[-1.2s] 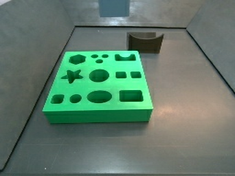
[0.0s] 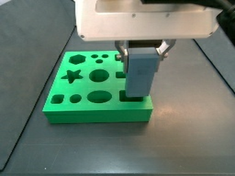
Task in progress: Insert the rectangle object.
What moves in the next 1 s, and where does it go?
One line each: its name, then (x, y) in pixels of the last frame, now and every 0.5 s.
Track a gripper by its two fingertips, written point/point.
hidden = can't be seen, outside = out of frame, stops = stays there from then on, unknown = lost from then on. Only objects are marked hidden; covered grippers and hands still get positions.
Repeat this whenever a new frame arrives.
blue rectangular block: (141, 72) (138, 75) (133, 80)
robot gripper: (126, 72)/(157, 71) (122, 76)/(153, 75) (118, 82)/(148, 80)

